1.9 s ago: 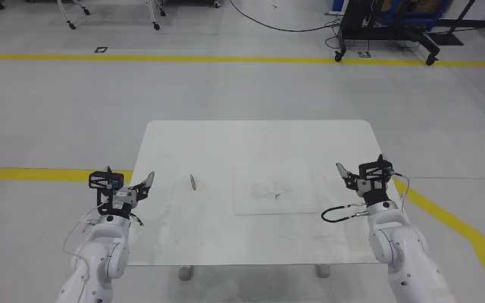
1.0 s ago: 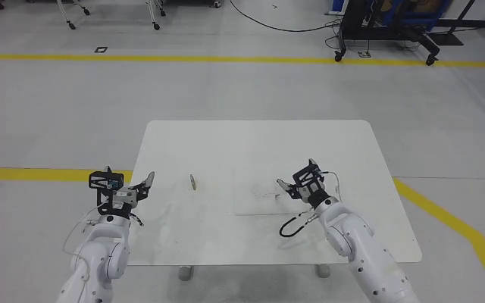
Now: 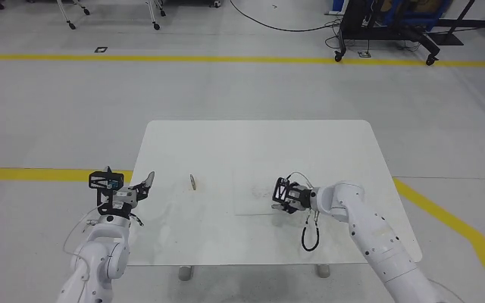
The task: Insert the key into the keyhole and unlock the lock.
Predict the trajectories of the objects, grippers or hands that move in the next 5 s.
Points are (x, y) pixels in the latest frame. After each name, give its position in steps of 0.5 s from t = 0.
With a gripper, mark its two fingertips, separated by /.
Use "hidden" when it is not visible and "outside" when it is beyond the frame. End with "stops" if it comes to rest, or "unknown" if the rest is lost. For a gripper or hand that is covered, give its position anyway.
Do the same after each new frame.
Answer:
small silver key: hidden hidden (274, 192) (268, 194) (266, 191) (267, 190) (270, 186) (269, 184) (265, 176) (263, 164) (255, 163)
thin white board: (274, 190) (274, 191) (274, 185) (268, 185) stops
robot's left gripper: (110, 168)/(158, 174) (110, 168)/(159, 174) (110, 168)/(159, 174) (152, 147)/(197, 167) (222, 154)/(249, 187) (225, 165)/(248, 197) (224, 159)/(249, 189) (188, 132)/(227, 158) (188, 129)/(221, 146) (203, 141)/(219, 143) (231, 165)/(239, 169)
robot's right gripper: (272, 210)/(279, 184) (273, 195)/(273, 195) (273, 194)/(273, 194) (267, 197)/(267, 196) (262, 194)/(262, 193) (265, 195)/(265, 195) (271, 180)/(271, 180) (268, 184)/(268, 184) (270, 167)/(270, 167) (264, 161)/(264, 160) (250, 162)/(250, 162)

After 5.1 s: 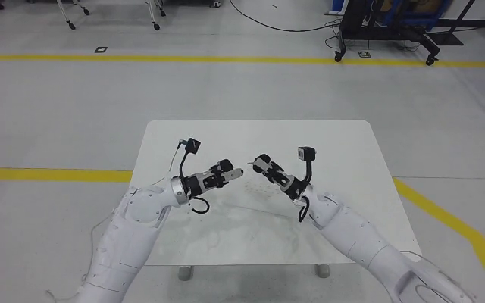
small silver key: (252, 163) (247, 166) (243, 168) (242, 170) (239, 159) (236, 164) (245, 189) (245, 189) (249, 180) (283, 154) (291, 148)
robot's left gripper: (232, 166)/(241, 173) (240, 169)/(247, 173) (242, 169)/(246, 170) (244, 170)/(244, 170) (237, 159)/(237, 159) (234, 163)/(234, 163) (245, 189)/(245, 190) (244, 187)/(244, 188) (239, 176)/(244, 180) (174, 161)/(209, 181) (175, 173)/(207, 188)
robot's right gripper: (254, 158)/(254, 158) (249, 161)/(249, 161) (244, 166)/(244, 166) (245, 166)/(245, 166) (253, 168)/(244, 167) (255, 174)/(249, 173) (254, 187)/(250, 185) (248, 187)/(247, 186) (251, 181)/(250, 181) (290, 154)/(290, 154) (296, 150)/(296, 149)

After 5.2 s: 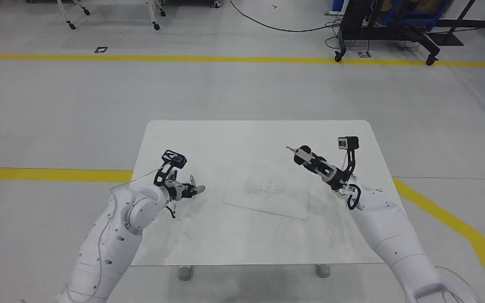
small silver key: (291, 148) (291, 148) (291, 148) (291, 148) (287, 149) (267, 153) (246, 163) (238, 163) (235, 159) (234, 153) (234, 153)
brass padlock: (192, 183) (193, 183) (195, 184) (195, 174) (200, 161) (225, 153) (228, 152) (226, 148) stops
robot's left gripper: (176, 176)/(207, 189) (184, 175)/(200, 181) (195, 178)/(196, 179) (195, 171)/(195, 171) (196, 156)/(196, 156) (227, 145)/(227, 145) (230, 144)/(230, 143) (227, 137)/(227, 137) (224, 135)/(224, 135) (225, 138)/(225, 138) (225, 139)/(225, 138)
robot's right gripper: (296, 150)/(296, 149) (296, 150)/(296, 149) (296, 150)/(296, 149) (296, 150)/(296, 149) (296, 150)/(296, 149) (270, 154)/(270, 154) (247, 168)/(247, 168) (243, 156)/(243, 156) (239, 158)/(239, 158) (238, 153)/(238, 154) (236, 153)/(236, 153)

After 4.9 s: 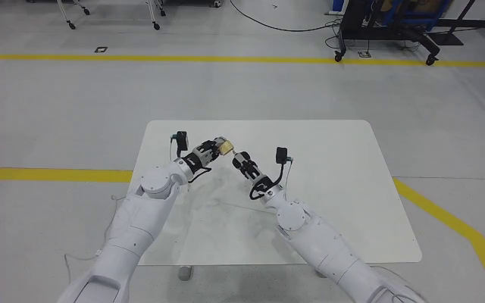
small silver key: (234, 153) (232, 153) (231, 154) (230, 152) (228, 149) (229, 150) (230, 152) (234, 150) (236, 152) (240, 163) (251, 190)
brass padlock: (224, 146) (222, 145) (224, 147) (223, 145) (221, 142) (222, 143) (225, 145) (228, 142) (230, 144) (234, 154) (247, 181)
robot's left gripper: (226, 139)/(226, 138) (223, 137)/(223, 137) (225, 139)/(225, 139) (226, 139)/(226, 139) (222, 135)/(222, 135) (224, 136)/(224, 135) (227, 138)/(227, 137) (231, 139)/(231, 139) (229, 137)/(229, 136) (234, 142)/(234, 142) (251, 173)/(251, 172)
robot's right gripper: (236, 153)/(236, 153) (235, 155)/(235, 155) (233, 156)/(233, 156) (231, 151)/(233, 154) (230, 150)/(237, 163) (236, 143)/(226, 161) (230, 151)/(230, 151) (235, 145)/(235, 145) (248, 136)/(225, 160) (273, 132)/(258, 154) (331, 125)/(323, 138)

